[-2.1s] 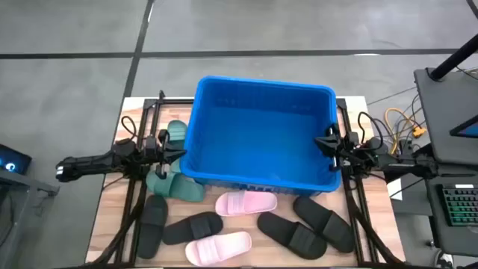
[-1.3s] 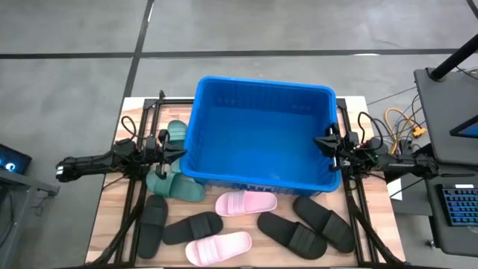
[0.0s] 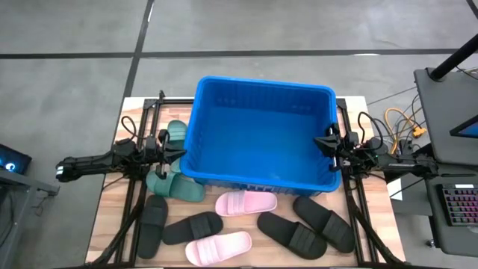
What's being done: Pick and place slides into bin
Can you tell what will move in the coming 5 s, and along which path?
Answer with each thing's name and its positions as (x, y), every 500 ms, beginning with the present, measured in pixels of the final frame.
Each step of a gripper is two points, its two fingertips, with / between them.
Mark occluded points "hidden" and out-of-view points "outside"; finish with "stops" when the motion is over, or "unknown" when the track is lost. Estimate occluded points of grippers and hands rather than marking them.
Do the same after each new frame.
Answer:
robot's left gripper: (187, 151)/(187, 151) (187, 151)/(187, 151) (187, 151)/(187, 151) (187, 151)/(187, 151) (187, 151)/(187, 151) (187, 151)/(187, 151) (181, 146)/(181, 146) (157, 118)/(157, 119) (154, 102)/(153, 110) (161, 98)/(161, 106) (170, 105)/(174, 114)
robot's right gripper: (313, 139)/(313, 139) (313, 139)/(313, 139) (313, 139)/(313, 139) (313, 139)/(313, 139) (313, 139)/(313, 139) (313, 139)/(313, 139) (315, 138)/(315, 138) (323, 125)/(323, 125) (321, 118)/(321, 112) (310, 115)/(311, 109) (304, 118)/(305, 112)

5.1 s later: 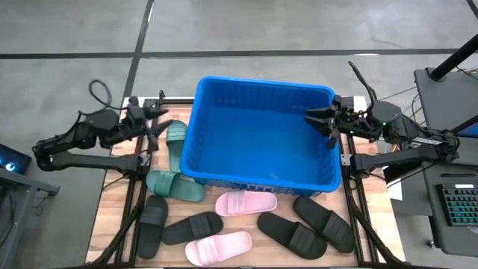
robot's left gripper: (171, 110)/(175, 119) (173, 123)/(178, 131) (173, 127)/(178, 133) (187, 134)/(188, 143) (198, 139)/(197, 149) (190, 125)/(191, 135) stops
robot's right gripper: (303, 118)/(304, 113) (300, 119)/(301, 114) (298, 119)/(300, 114) (298, 119)/(300, 115) (299, 124)/(300, 122) (298, 167)/(297, 165) (298, 197)/(303, 196) (309, 224)/(316, 224) (319, 236)/(323, 235) (320, 230)/(325, 229) (324, 221)/(335, 221)

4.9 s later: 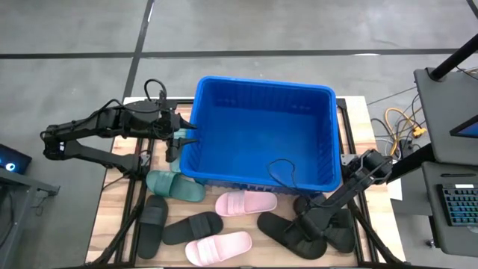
black slide sandal: (325, 224) (325, 224) (325, 225) (325, 226) (320, 227) (305, 223) (287, 215) (276, 177) (265, 131) (255, 117) (246, 119)
robot's left gripper: (193, 125)/(194, 136) (193, 125)/(194, 136) (193, 125)/(194, 136) (193, 125)/(193, 136) (194, 123)/(195, 134) (194, 121)/(195, 132) (195, 118)/(196, 129) (191, 113)/(192, 124) (168, 101)/(170, 112) (152, 98)/(154, 109) (145, 94)/(147, 104)
robot's right gripper: (324, 221)/(335, 221) (325, 220)/(335, 220) (332, 222)/(340, 222) (334, 225)/(334, 225) (332, 224)/(333, 224) (313, 221)/(314, 221) (284, 209)/(285, 209) (269, 164)/(270, 163) (272, 112)/(272, 112) (265, 109)/(266, 109) (254, 104)/(254, 104)

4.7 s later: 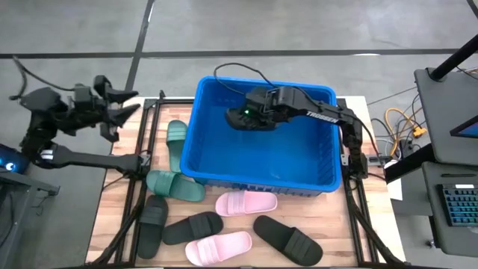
black slide sandal: (252, 118) (243, 120) (233, 121) (224, 123) (223, 120) (219, 123) (216, 126) stops
robot's left gripper: (145, 95)/(146, 105) (149, 94)/(152, 104) (148, 90)/(152, 100) (144, 86)/(148, 95) (142, 83)/(147, 92) stops
robot's right gripper: (261, 108)/(261, 108) (250, 103)/(250, 103) (229, 106)/(229, 105) (221, 110)/(221, 110) (222, 107)/(222, 107) (218, 109)/(218, 109) (217, 110)/(217, 110) (220, 112)/(220, 112) (219, 111)/(219, 111) (218, 114)/(218, 113) (217, 115)/(218, 114)

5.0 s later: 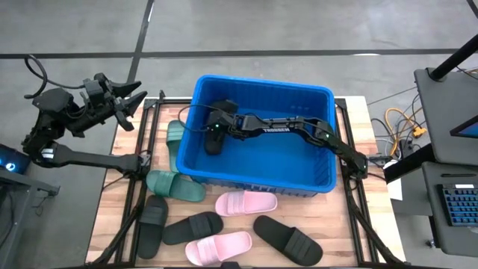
robot's right gripper: (217, 115)/(218, 114) (218, 121)/(221, 115) (214, 125)/(217, 118) (206, 110)/(208, 106) (218, 93)/(220, 90) (251, 153)/(253, 143) (267, 206)/(272, 198) (287, 218)/(296, 214) (294, 230)/(305, 231) (285, 240)/(296, 241) (289, 236)/(300, 237)

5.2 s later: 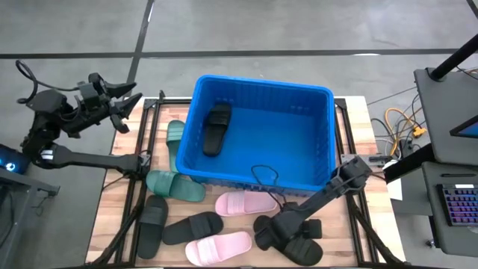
black slide sandal: (288, 241) (289, 243) (290, 245) (275, 237) (266, 232) (258, 200) (252, 171) (246, 142) (242, 127) (240, 133) (238, 129)
robot's left gripper: (140, 84)/(145, 93) (137, 83)/(142, 92) (134, 83)/(139, 92) (134, 83)/(139, 92) (134, 83)/(140, 92) (138, 83)/(143, 92) (142, 87)/(146, 95) (139, 86)/(143, 94) (129, 84)/(132, 93) (113, 82)/(116, 90) (109, 81)/(112, 90)
robot's right gripper: (294, 233)/(305, 233) (294, 237)/(303, 237) (300, 238)/(300, 238) (291, 227)/(292, 227) (274, 213)/(274, 213) (263, 172)/(263, 171) (262, 132)/(263, 132) (248, 104)/(248, 104) (238, 105)/(238, 105) (234, 117)/(234, 117) (233, 111)/(233, 111)

